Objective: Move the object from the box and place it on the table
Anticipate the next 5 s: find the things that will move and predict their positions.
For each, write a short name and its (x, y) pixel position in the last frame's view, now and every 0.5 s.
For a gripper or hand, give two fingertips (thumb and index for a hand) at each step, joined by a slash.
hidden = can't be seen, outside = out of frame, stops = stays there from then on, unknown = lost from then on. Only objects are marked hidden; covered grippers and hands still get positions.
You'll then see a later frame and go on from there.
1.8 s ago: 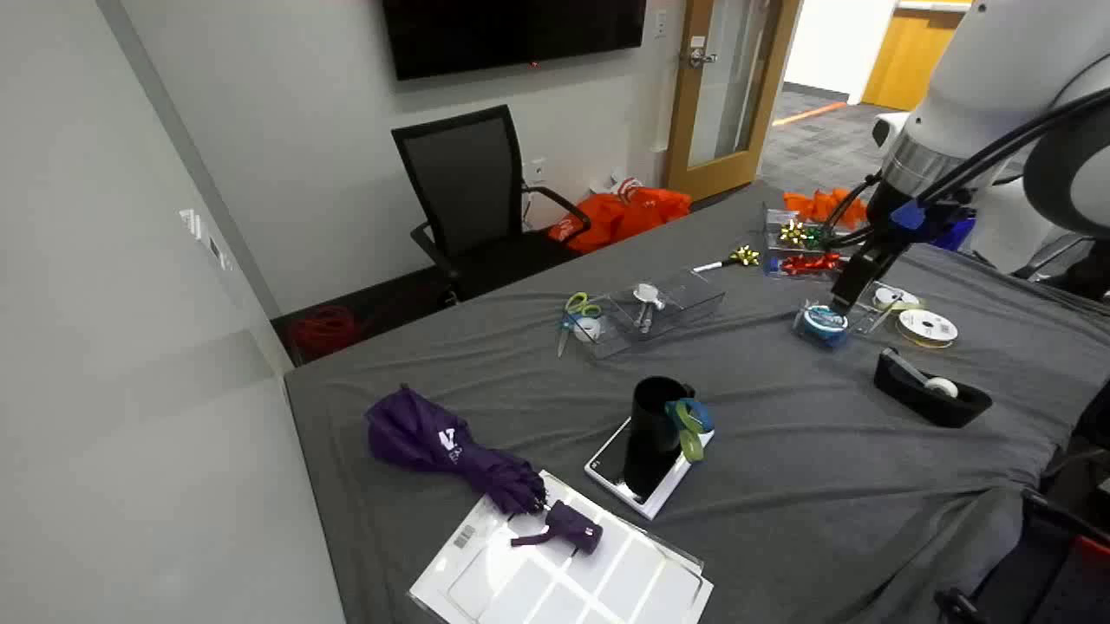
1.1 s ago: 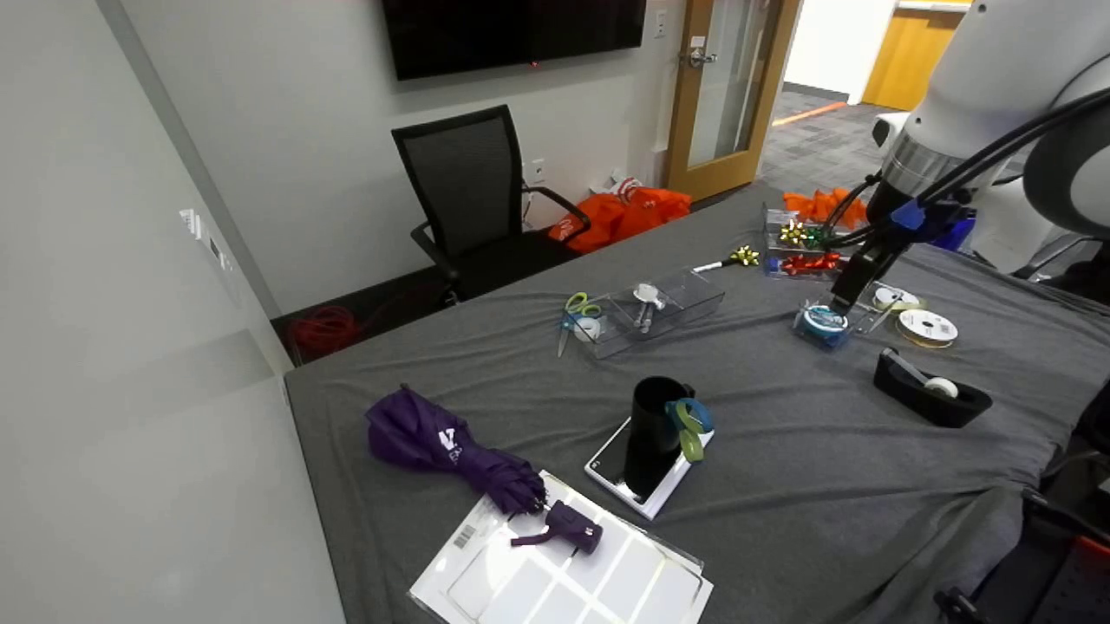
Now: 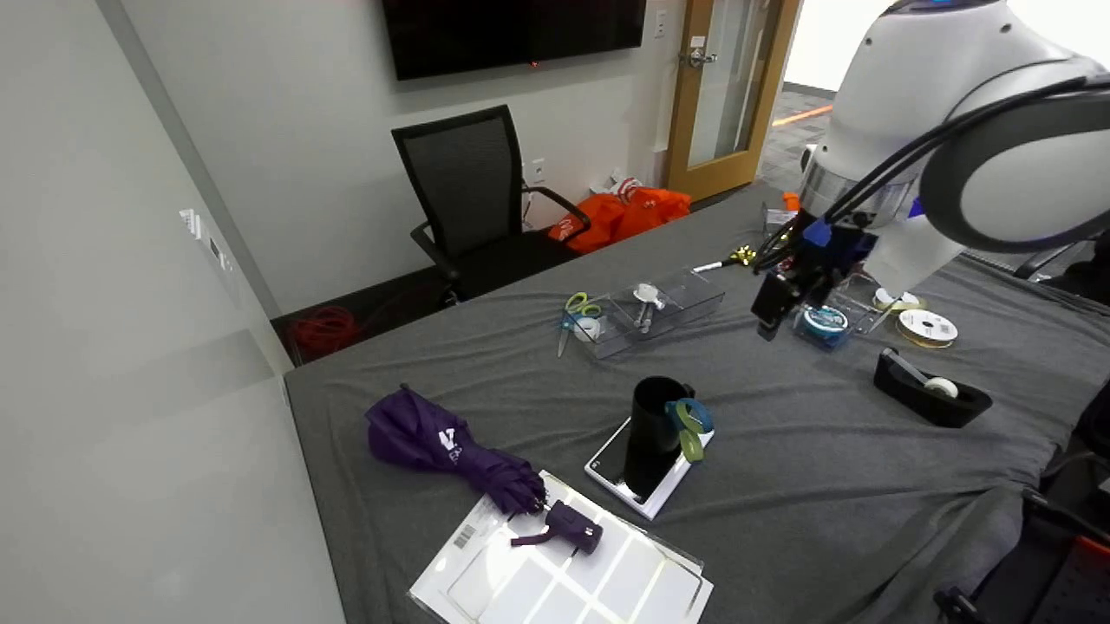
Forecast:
blue and green scissors: (687, 426) (687, 426) (687, 426) (687, 426) (687, 426) (686, 426) (682, 424) (696, 415) (709, 407) (719, 355) (729, 303)
gripper: (810, 302)/(767, 330) (750, 341)/(703, 356) (727, 373)/(674, 379) (708, 390)/(653, 393) (698, 409)/(644, 413) (694, 418)/(645, 422) (680, 425)/(659, 427) (676, 428)/(669, 428) (697, 414)/(689, 415) (707, 389)/(698, 391) (716, 331)/(708, 332)

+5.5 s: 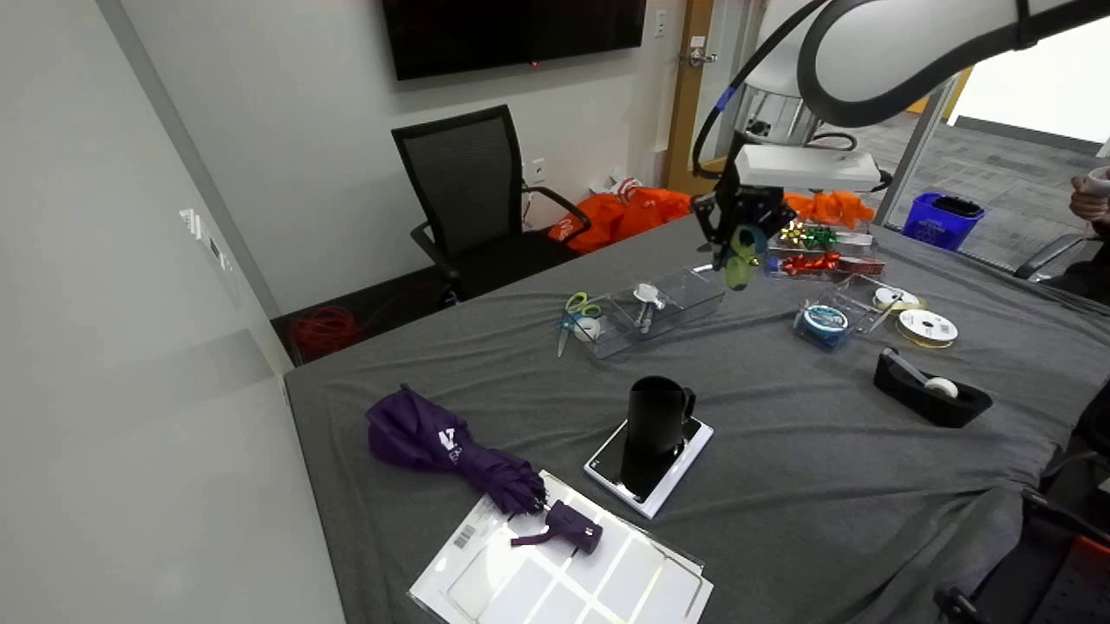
blue and green scissors: (739, 255) (714, 232) (707, 231) (705, 235) (710, 247) (714, 263) (710, 273) (705, 278) (704, 282) (715, 305) (718, 311)
human hand: (1077, 180)/(1098, 201) (1051, 206)/(1059, 221) outside outside outside outside outside outside outside outside outside
gripper: (725, 263)/(717, 263) (714, 239)/(707, 237) (701, 241)/(694, 239) (704, 246)/(697, 244) (714, 257)/(707, 257) (719, 274)/(713, 274) (712, 282)/(706, 283) (705, 285)/(699, 286) (706, 290)/(701, 291) (718, 285)/(695, 288) (729, 280)/(686, 285)

